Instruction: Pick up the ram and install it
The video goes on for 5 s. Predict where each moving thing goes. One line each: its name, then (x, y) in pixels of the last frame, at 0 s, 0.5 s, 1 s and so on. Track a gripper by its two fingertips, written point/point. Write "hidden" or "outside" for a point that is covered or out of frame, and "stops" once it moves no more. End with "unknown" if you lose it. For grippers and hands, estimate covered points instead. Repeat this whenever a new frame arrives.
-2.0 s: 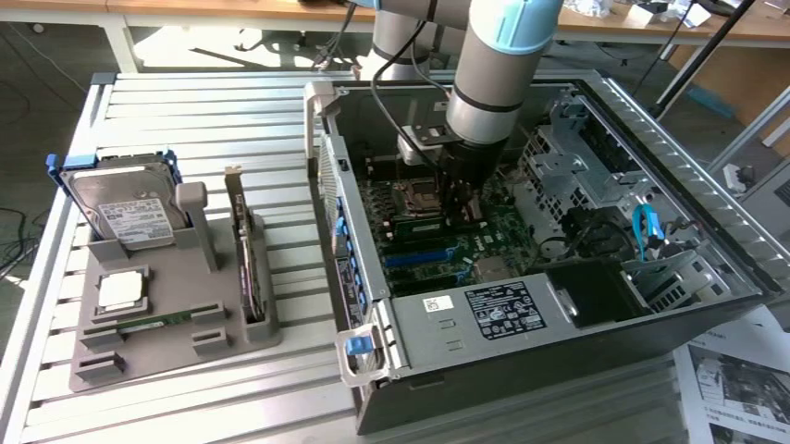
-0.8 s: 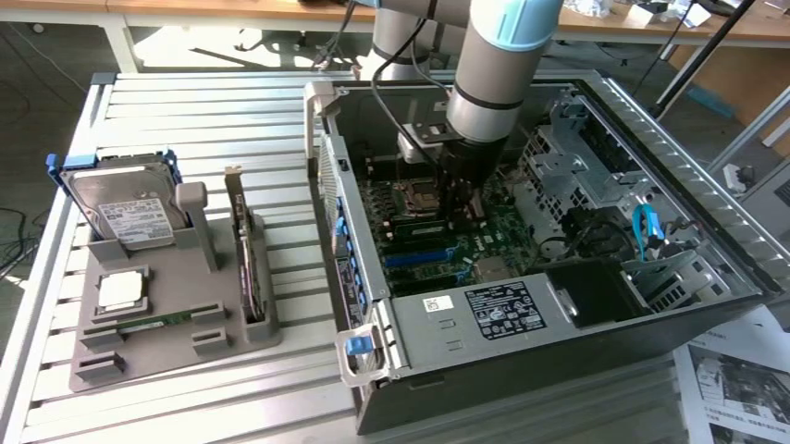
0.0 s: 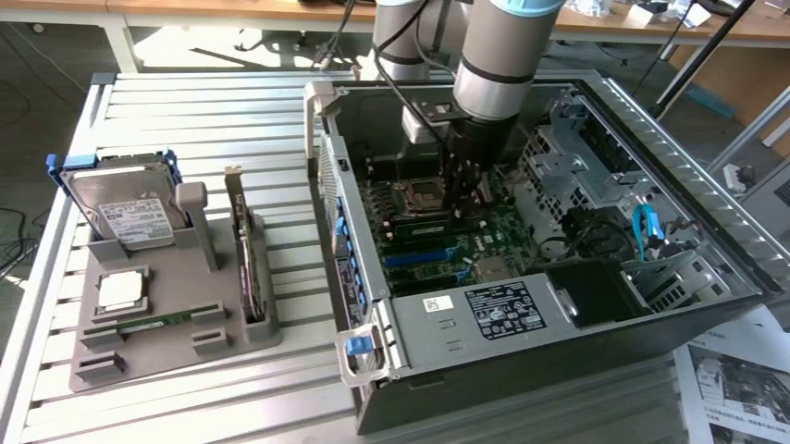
black robot gripper: (457, 217)/(454, 211) (459, 213)/(456, 206) (461, 208)/(458, 202) (463, 203)/(460, 197) (463, 203)/(460, 197) (463, 203)/(460, 197) (479, 203)/(477, 197) (491, 202)/(488, 196) (496, 202)/(494, 196) (502, 202)/(499, 196) (504, 203)/(501, 196)

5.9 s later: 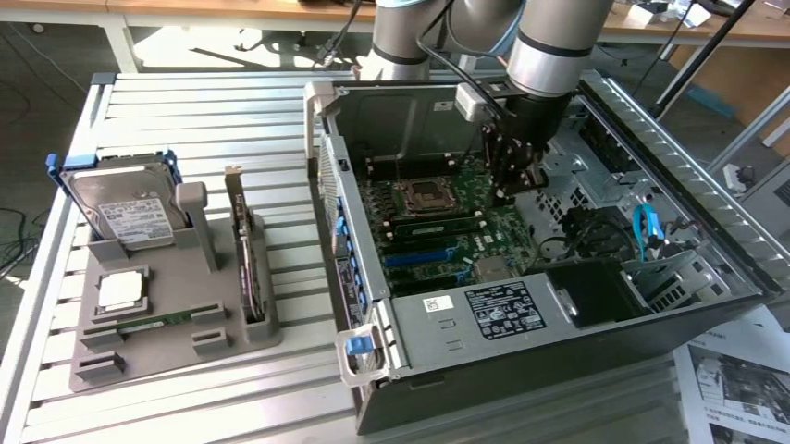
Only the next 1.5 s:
black robot gripper: (499, 203)/(496, 197) (495, 207)/(492, 201) (490, 211)/(488, 205) (486, 215)/(484, 208)

